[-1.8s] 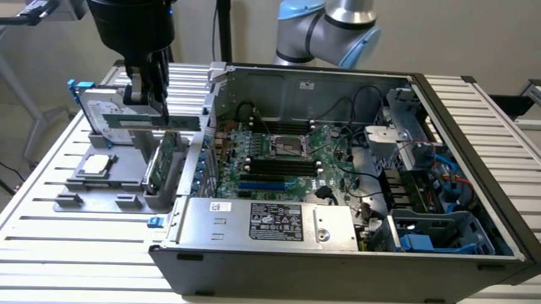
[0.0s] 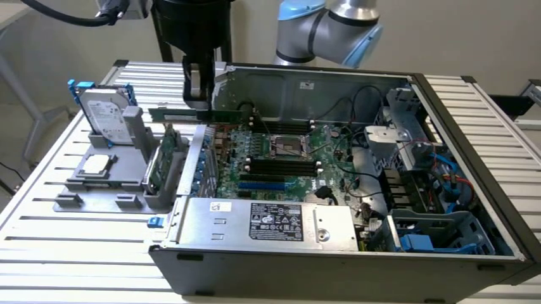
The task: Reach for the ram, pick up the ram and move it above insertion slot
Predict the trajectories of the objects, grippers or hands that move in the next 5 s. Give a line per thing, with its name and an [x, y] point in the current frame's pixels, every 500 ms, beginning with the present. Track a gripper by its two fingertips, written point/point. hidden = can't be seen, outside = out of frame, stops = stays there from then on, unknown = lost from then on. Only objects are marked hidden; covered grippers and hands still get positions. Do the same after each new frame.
green RAM stick: [195, 116] [208, 115] [223, 113] [240, 111] [250, 110] [258, 105] [264, 100] [270, 98] [277, 97] [284, 96] [289, 95]
gripper: [205, 115]/[205, 117] [218, 113]/[218, 115] [231, 112]/[231, 114] [246, 111]/[246, 113] [261, 110]/[261, 111] [267, 104]/[267, 106] [272, 99]/[272, 100] [277, 94]/[277, 95] [285, 91]/[285, 92] [292, 90]/[293, 92] [296, 94]/[297, 95]

